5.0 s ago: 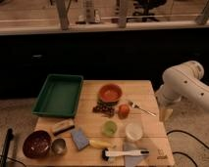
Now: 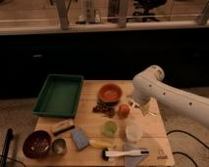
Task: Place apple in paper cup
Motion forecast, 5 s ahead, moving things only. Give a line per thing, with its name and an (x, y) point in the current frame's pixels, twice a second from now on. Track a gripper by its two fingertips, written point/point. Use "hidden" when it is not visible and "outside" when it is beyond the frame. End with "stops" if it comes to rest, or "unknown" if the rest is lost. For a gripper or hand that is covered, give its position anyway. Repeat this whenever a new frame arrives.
robot's right gripper: (145, 115)/(128, 99) (143, 115)/(126, 100) (142, 116)/(124, 101) (142, 116)/(124, 103) (142, 117)/(123, 105) (141, 118)/(122, 107) (140, 119)/(121, 108) (139, 117)/(120, 107) (138, 116)/(119, 107) (136, 116)/(118, 108) (129, 113)/(122, 110)

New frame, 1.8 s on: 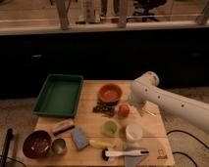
red apple: (124, 111) (124, 111) (123, 111) (123, 111) (123, 110) (123, 110) (124, 111) (126, 112) (128, 113) (130, 115) (133, 116)
robot's right gripper: (142, 117)/(123, 104) (142, 117)/(123, 105) (141, 118)/(122, 108) (139, 117)/(120, 108) (138, 116)/(119, 107) (137, 116)/(118, 107) (132, 115)/(120, 109) (126, 111)/(125, 110) (127, 107)/(126, 107) (128, 104)/(126, 103) (127, 102)/(126, 101)

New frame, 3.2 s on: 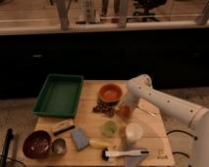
red apple: (124, 111) (127, 112) (129, 114) (131, 115) (134, 117) (136, 118) (139, 119) (141, 121) (144, 122) (146, 124) (149, 125)
robot's right gripper: (129, 113)/(122, 110) (126, 110)/(125, 109) (127, 105)/(126, 105) (127, 103)/(126, 102) (130, 102)/(129, 102) (135, 103)/(134, 102) (138, 106)/(137, 105) (141, 111)/(140, 110) (144, 116)/(143, 116) (146, 121)/(145, 121) (145, 127)/(144, 126)

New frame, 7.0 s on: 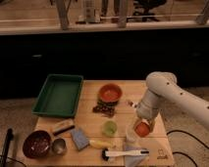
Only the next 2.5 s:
red apple: (143, 129) (141, 128) (139, 127) (138, 126) (134, 127) (134, 132)
robot's right gripper: (139, 132)/(137, 132) (137, 130)/(135, 130) (137, 130)/(132, 129) (143, 130)/(124, 128) (146, 130)/(122, 126) (146, 130)/(122, 126)

